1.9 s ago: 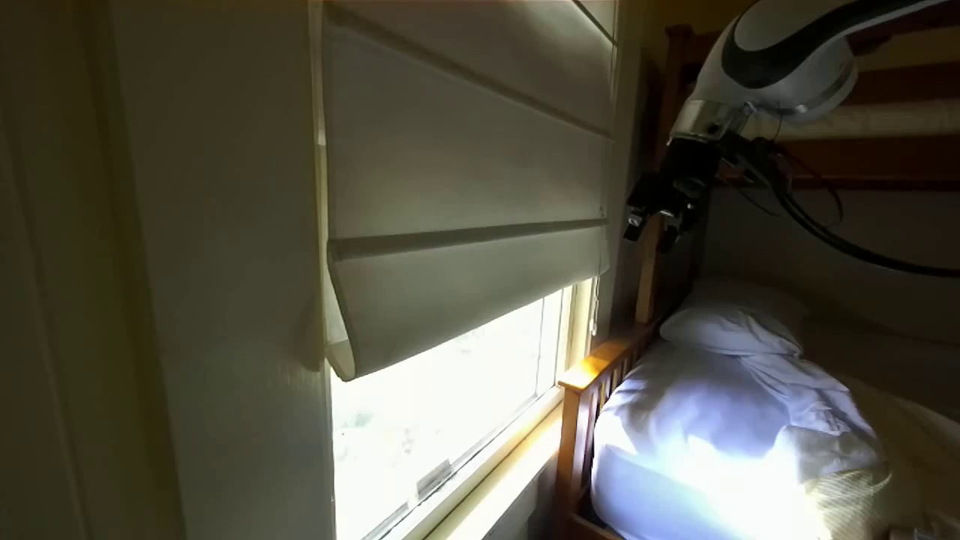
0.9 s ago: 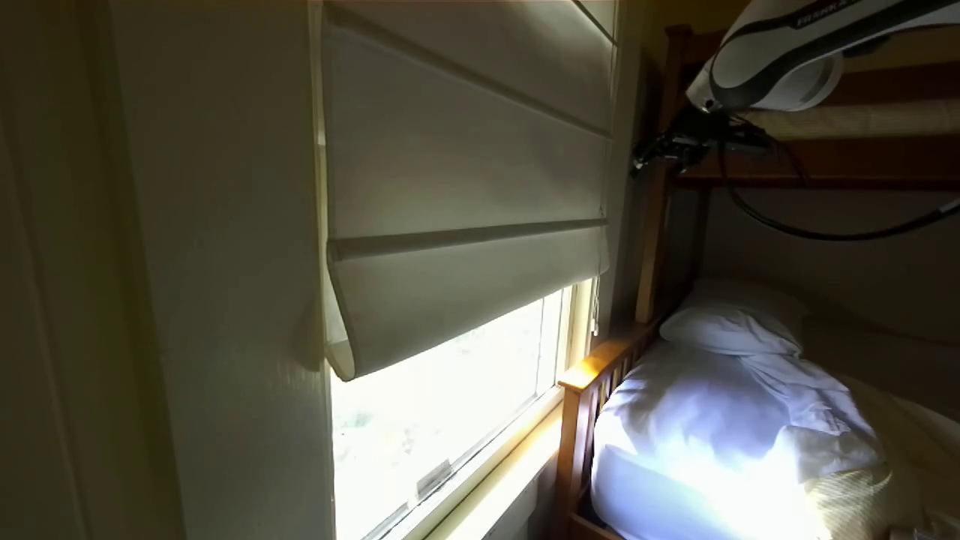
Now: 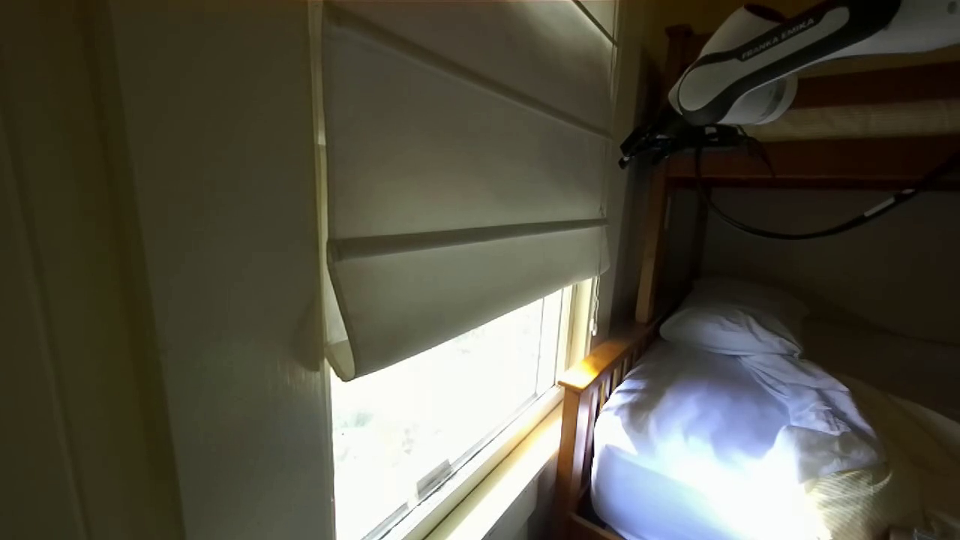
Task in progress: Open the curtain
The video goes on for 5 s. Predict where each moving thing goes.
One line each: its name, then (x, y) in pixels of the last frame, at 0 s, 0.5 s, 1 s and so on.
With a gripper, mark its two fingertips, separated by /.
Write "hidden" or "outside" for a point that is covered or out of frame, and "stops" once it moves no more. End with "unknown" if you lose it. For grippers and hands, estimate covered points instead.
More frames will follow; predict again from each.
gripper: (652, 162)/(622, 164) (643, 166)/(615, 169) (640, 182)/(612, 183) (623, 188)/(597, 187) (622, 193)/(597, 192) (609, 193)/(588, 193) (608, 195)/(587, 194) (614, 199)/(600, 197) (605, 202)/(601, 201) (597, 203)/(596, 203) (604, 212)/(604, 212)

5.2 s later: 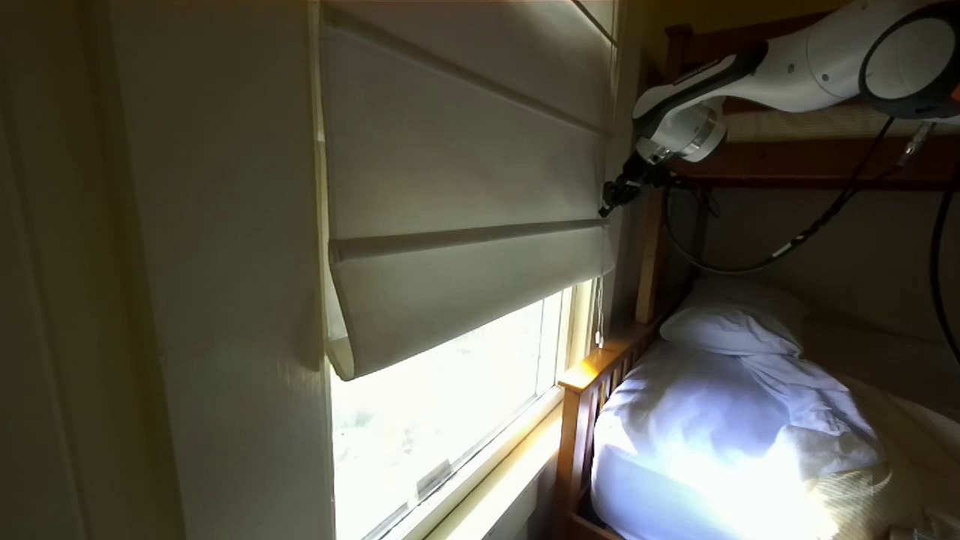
beige fabric roman blind: (458, 166) (459, 155) (461, 144) (462, 144) (461, 142) (461, 133) (462, 124) stops
white blind pull cord: (605, 233) (606, 242) (607, 251) (607, 252) (604, 255) (602, 261) (605, 269) (606, 274) (605, 274) stops
gripper: (602, 215)/(602, 215) (604, 243)/(604, 243) (608, 262)/(608, 262) (608, 262)/(607, 262) (600, 268)/(600, 268) (596, 288)/(595, 288) (600, 313)/(600, 312) (601, 330)/(601, 329) (601, 325)/(601, 325) (594, 323)/(594, 322) (591, 333)/(591, 333)

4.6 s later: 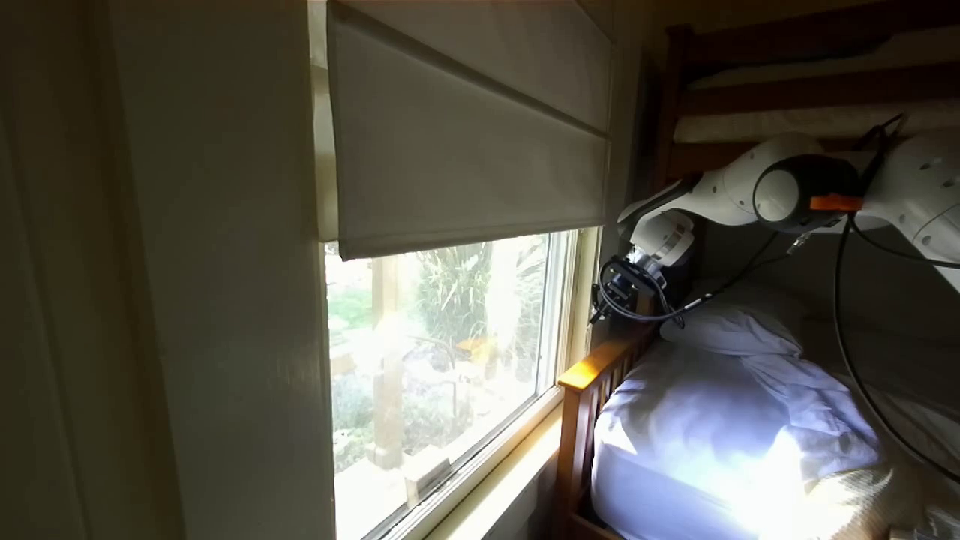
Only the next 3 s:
gripper: (592, 323)/(592, 323) (592, 335)/(591, 335) (593, 341)/(592, 340) (606, 362)/(593, 353) (622, 357)/(598, 336) (644, 318)/(619, 296) (671, 310)/(640, 294)

